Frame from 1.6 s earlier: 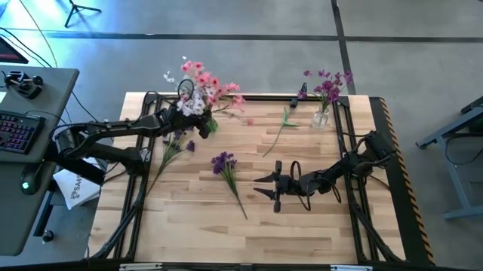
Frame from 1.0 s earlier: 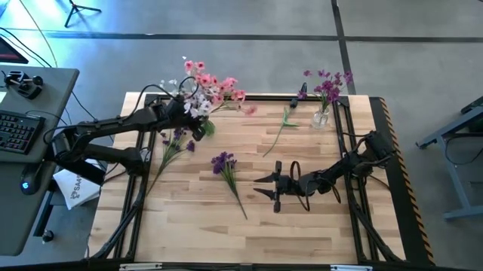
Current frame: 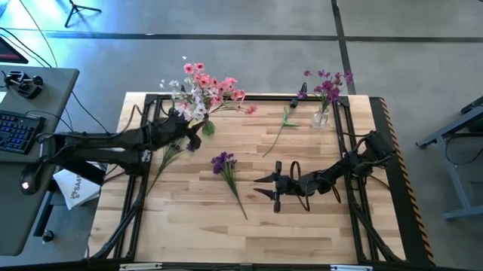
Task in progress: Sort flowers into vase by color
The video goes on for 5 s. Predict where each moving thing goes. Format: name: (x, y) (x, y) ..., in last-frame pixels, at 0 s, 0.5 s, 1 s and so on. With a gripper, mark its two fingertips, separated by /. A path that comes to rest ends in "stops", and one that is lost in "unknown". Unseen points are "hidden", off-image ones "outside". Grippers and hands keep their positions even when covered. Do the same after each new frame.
white flower sprig: (190, 104) (190, 104) (190, 104) (190, 104) (193, 102) (194, 102) (195, 102) (195, 102) (198, 97) (206, 88) (210, 85)
green vase with pink flowers: (207, 123) (207, 123) (207, 123) (207, 123) (208, 122) (209, 122) (209, 122) (209, 122) (213, 118) (220, 113) (223, 111)
robot's left gripper: (201, 118)/(204, 122) (199, 114)/(203, 117) (199, 112)/(206, 119) (200, 109)/(204, 113) (206, 113)/(206, 113) (207, 115)/(208, 117) (198, 127)/(203, 133) (199, 134)/(204, 138) (207, 128)/(209, 129) (216, 117)/(217, 118) (210, 133)/(211, 134)
robot's right gripper: (253, 188)/(254, 182) (253, 188)/(254, 182) (253, 188)/(254, 182) (253, 188)/(254, 182) (253, 188)/(254, 182) (253, 188)/(254, 182) (253, 188)/(254, 181) (253, 187)/(254, 180) (253, 187)/(254, 180) (253, 187)/(254, 181) (266, 172)/(268, 167)

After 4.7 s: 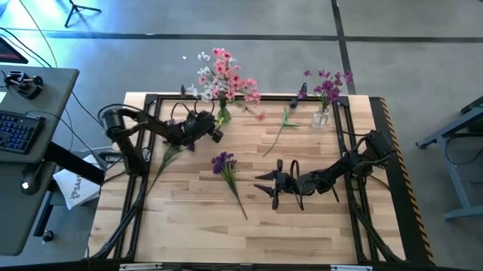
dark tulip with green stem: (284, 124) (284, 124) (284, 124) (284, 124) (284, 124) (284, 124) (282, 125) (275, 135) (267, 160) (257, 183) (248, 206)
dense purple flower bunch: (229, 178) (232, 182) (235, 186) (239, 190) stops
robot's left gripper: (215, 120)/(216, 121) (214, 146)/(215, 147) (221, 167)/(222, 168) (222, 174)/(223, 175) (222, 174)/(223, 175) (223, 174)/(224, 175) (223, 174)/(224, 175) (223, 174)/(224, 175) (230, 183)/(230, 184) (248, 194)/(247, 197) (257, 197)/(255, 207)
robot's right gripper: (254, 184)/(255, 178) (279, 164)/(282, 158) (278, 155)/(282, 151) (278, 139)/(282, 136) (286, 162)/(290, 158) (279, 134)/(288, 130) (276, 124)/(285, 122) (274, 135)/(275, 135) (272, 163)/(272, 163) (257, 199)/(257, 199) (252, 205)/(252, 205)

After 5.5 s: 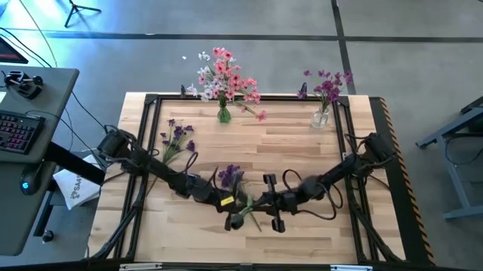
dark tulip with green stem: (244, 211) (243, 197) (241, 184) (283, 152) (324, 120) (349, 101) (346, 101) (336, 101) (331, 98) (328, 98) (325, 99)
robot's left gripper: (261, 205)/(260, 207) (254, 187)/(254, 187) (254, 186)/(254, 186) (245, 174)/(247, 178) stops
robot's right gripper: (250, 209)/(250, 209) (252, 198)/(256, 186) (246, 187)/(248, 182) (294, 151)/(294, 150) (347, 96)/(347, 96) (350, 95)/(350, 95) (345, 95)/(345, 95) (340, 95)/(340, 95) (335, 96)/(335, 96) (328, 95)/(328, 95) (322, 102)/(322, 101)

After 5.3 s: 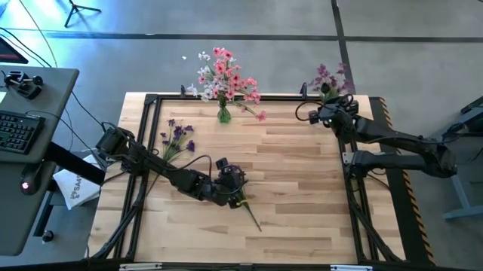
dense purple flower bunch: (239, 190) (239, 190) (239, 190) (239, 190) (239, 190) (238, 187) (246, 186) (251, 190) (244, 207) (242, 207) (248, 200)
robot's left gripper: (246, 175)/(248, 180) (246, 176)/(247, 181) (237, 191)/(238, 196) (213, 202)/(214, 208) (204, 196)/(205, 200) (210, 178)/(212, 182) (212, 180)/(214, 184) (229, 190)/(230, 195) (254, 198)/(253, 207) (253, 205)/(253, 206) (246, 193)/(246, 193)
robot's right gripper: (323, 102)/(331, 100) (330, 104)/(340, 101) (336, 103)/(344, 99) (317, 109)/(322, 103) (254, 195)/(255, 187) (239, 199)/(243, 188) (257, 185)/(258, 184) (261, 187)/(261, 187) (249, 206)/(249, 206) (248, 205)/(248, 205) (247, 203)/(247, 188)

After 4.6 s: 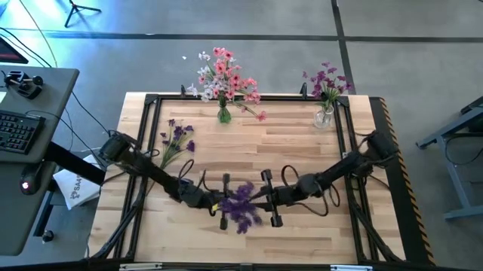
dense purple flower bunch: (241, 205) (250, 199) (258, 192) (301, 151) (345, 106) (352, 95) (345, 95) (339, 96) (339, 98) stops
robot's left gripper: (252, 203)/(252, 203) (246, 191)/(246, 191) (245, 192)/(245, 193) (234, 187)/(235, 190) (234, 186)/(235, 189) (236, 184)/(237, 187) (236, 184)/(237, 188) (236, 185)/(237, 188) (236, 185)/(237, 189) (236, 187)/(237, 191) (236, 189)/(237, 192)
robot's right gripper: (247, 205)/(247, 202) (242, 202)/(243, 186) (241, 194)/(241, 193) (282, 153)/(282, 152) (344, 97)/(344, 97) (334, 92)/(334, 92) (333, 95)/(333, 95) (330, 102)/(338, 100) (339, 100)/(348, 98) (332, 100)/(346, 95) (339, 93)/(354, 88)

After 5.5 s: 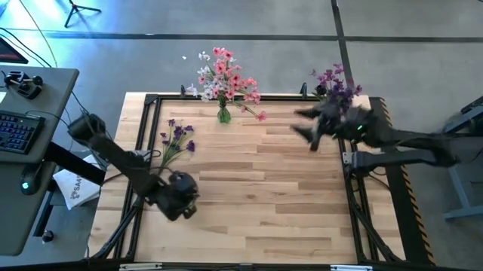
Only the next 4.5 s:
loose purple flower bunch: (171, 150) (171, 150) (174, 152) (189, 165) (205, 177) (219, 188) (232, 199) (244, 195) (288, 153) (332, 110)
robot's left gripper: (200, 192)/(201, 195) (174, 161)/(178, 163) (162, 157)/(172, 163) (168, 163)/(171, 165) (204, 169)/(204, 169) (230, 199)/(230, 199) (245, 199)/(245, 199) (246, 188)/(247, 193) (238, 184)/(240, 192) (239, 182)/(242, 189)
robot's right gripper: (291, 125)/(295, 112) (266, 173)/(269, 159) (262, 189)/(263, 174) (264, 198)/(263, 182) (274, 212)/(273, 196) (248, 206)/(249, 188) (237, 210)/(237, 191) (242, 197)/(242, 196) (313, 126)/(313, 126) (337, 98)/(338, 98)

